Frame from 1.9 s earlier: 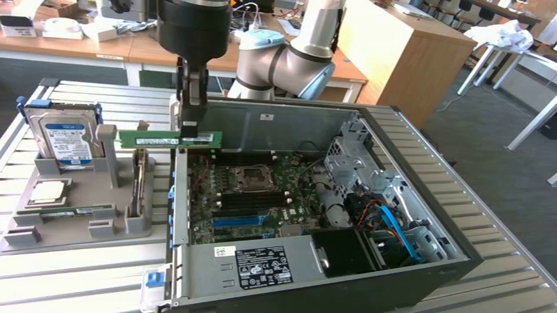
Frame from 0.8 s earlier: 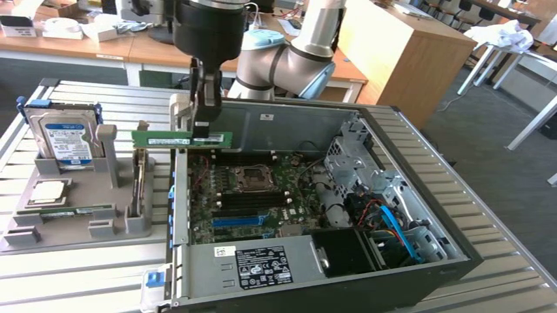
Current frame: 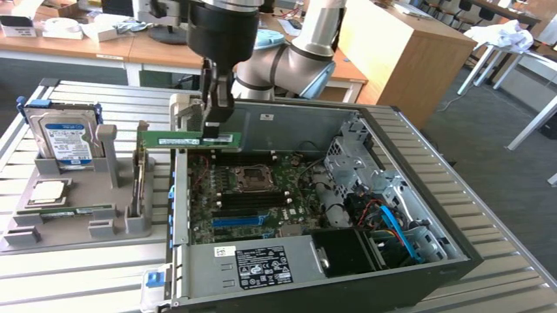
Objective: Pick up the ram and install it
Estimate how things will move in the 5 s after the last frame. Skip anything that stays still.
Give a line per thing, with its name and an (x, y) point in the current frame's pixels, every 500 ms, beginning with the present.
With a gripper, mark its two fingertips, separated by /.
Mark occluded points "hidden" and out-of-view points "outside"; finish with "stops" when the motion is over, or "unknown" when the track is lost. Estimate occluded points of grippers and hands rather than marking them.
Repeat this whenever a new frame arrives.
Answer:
green RAM stick: (191, 140) (197, 140) (202, 140) (206, 140) (213, 140) (220, 140) (227, 140) (233, 140) (240, 140) (249, 141) (256, 141)
gripper: (209, 135)/(209, 136) (215, 135)/(215, 136) (219, 135)/(220, 136) (223, 135)/(224, 136) (229, 136)/(229, 136) (235, 136)/(235, 136) (242, 136)/(242, 137) (249, 136)/(249, 137) (257, 136)/(257, 137) (265, 136)/(265, 137) (272, 137)/(272, 137)

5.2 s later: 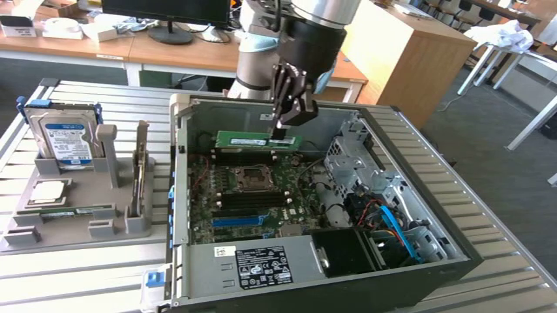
green RAM stick: (259, 141) (261, 141) (264, 141) (267, 141) (269, 141) (271, 141) (272, 141) (273, 141) (273, 140) stops
gripper: (274, 137)/(275, 137) (281, 137)/(281, 137) (285, 137)/(286, 138) (286, 137)/(286, 138) (286, 137)/(286, 138) (286, 137)/(287, 138) (287, 137)/(287, 138) (290, 137)/(290, 138) (290, 137)/(290, 138) (289, 135)/(289, 136) (287, 132)/(288, 133)

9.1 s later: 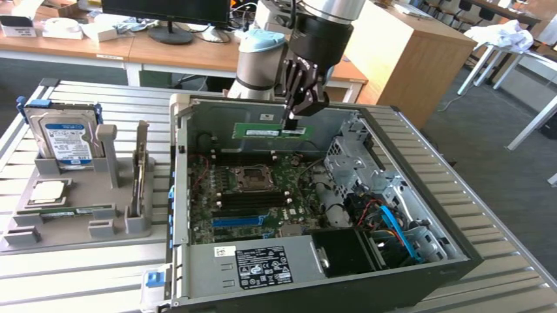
green RAM stick: (272, 131) (272, 133) (272, 134) (272, 136) (272, 137) (272, 140) (271, 142) (270, 145) (270, 147) stops
gripper: (287, 127)/(288, 128) (289, 127)/(289, 128) (289, 127)/(289, 128) (289, 129)/(289, 130) (288, 132)/(288, 133) (287, 135)/(287, 135) (286, 137)/(287, 138) (285, 140)/(286, 141) (284, 142)/(285, 143) stops

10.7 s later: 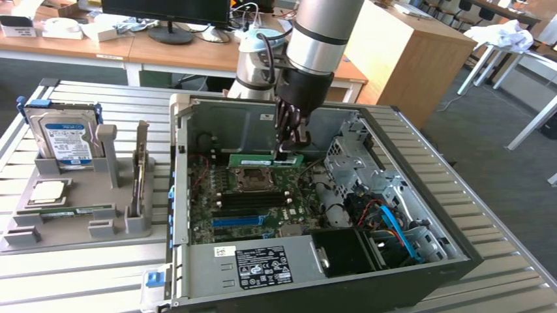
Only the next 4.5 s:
green RAM stick: (265, 161) (265, 163) (264, 165) (264, 167) (264, 169) (263, 171) (263, 173) stops
gripper: (279, 158)/(280, 159) (279, 160)/(279, 161) (278, 162)/(278, 163) (278, 164)/(278, 165) (277, 166)/(277, 167) (277, 168)/(277, 168) (276, 170)/(276, 170) (275, 171)/(276, 172) stops

